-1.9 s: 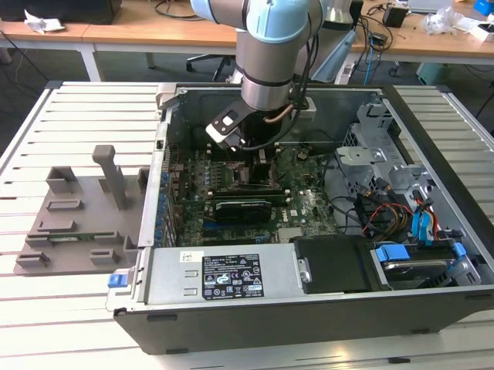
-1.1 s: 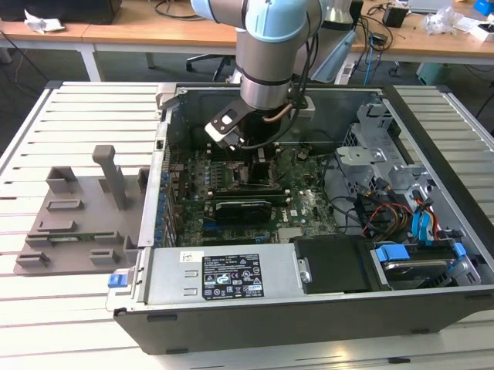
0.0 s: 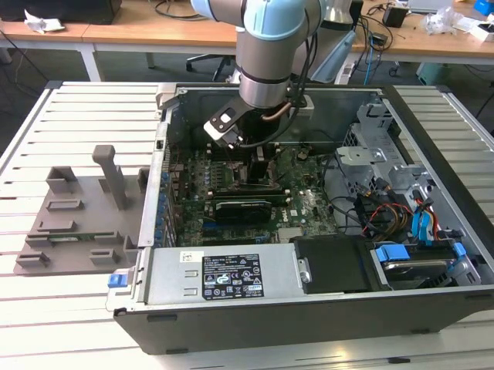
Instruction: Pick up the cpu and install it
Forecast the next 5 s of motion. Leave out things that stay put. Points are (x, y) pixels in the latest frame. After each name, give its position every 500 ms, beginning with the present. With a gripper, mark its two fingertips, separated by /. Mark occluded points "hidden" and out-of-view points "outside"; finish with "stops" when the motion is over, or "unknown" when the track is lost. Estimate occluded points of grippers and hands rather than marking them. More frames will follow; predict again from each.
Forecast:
gripper: (251, 184)/(248, 166) (251, 183)/(248, 165) (252, 180)/(249, 162) (252, 179)/(249, 161) (252, 178)/(249, 160) (252, 177)/(249, 159) (252, 177)/(249, 159) (252, 176)/(249, 158) stops

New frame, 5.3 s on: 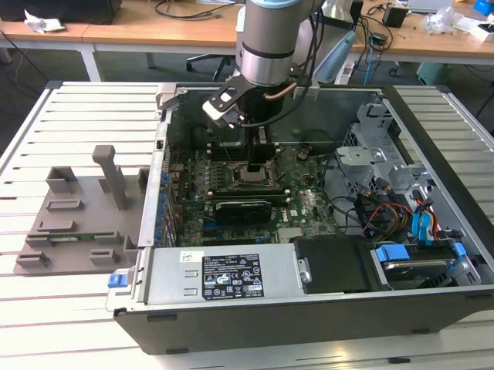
gripper: (253, 171)/(249, 153) (253, 170)/(249, 153) (252, 161)/(251, 156) (252, 154)/(252, 154) (252, 147)/(252, 147) (252, 147)/(252, 147) (252, 147)/(252, 147) (252, 147)/(252, 147) (256, 147)/(256, 147) (260, 147)/(260, 147) (263, 147)/(263, 147)

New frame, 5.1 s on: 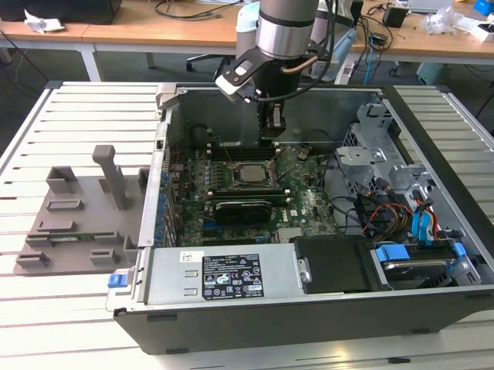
gripper: (263, 147)/(263, 147) (265, 147)/(265, 147) (267, 147)/(267, 147) (272, 147)/(272, 147) (278, 147)/(277, 146) (281, 147)/(281, 146) (285, 146)/(285, 146) (288, 146)/(288, 146) (291, 146)/(291, 146) (294, 146)/(294, 146) (298, 146)/(298, 146)

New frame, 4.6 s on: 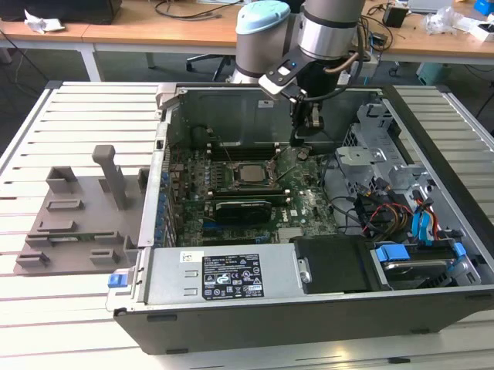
gripper: (295, 146)/(295, 146) (299, 146)/(299, 146) (302, 147)/(302, 146) (302, 149)/(302, 149) (302, 150)/(302, 150) (302, 152)/(302, 152) (301, 155)/(301, 154) (301, 156)/(301, 156) stops

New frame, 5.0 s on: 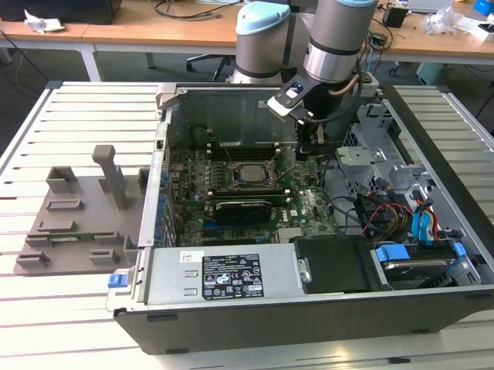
metal socket lever: (285, 173) (284, 173) (283, 172) (283, 172) (281, 171) (279, 171) (277, 170) (275, 170) (274, 170) stops
gripper: (300, 159)/(300, 159) (297, 159)/(297, 159) (295, 160)/(295, 159) (293, 160)/(293, 159) (291, 160)/(291, 160) (288, 160)/(287, 160) (283, 160)/(283, 160) (280, 160)/(280, 160) (278, 160)/(278, 160) (276, 160)/(276, 160) (274, 160)/(274, 160)

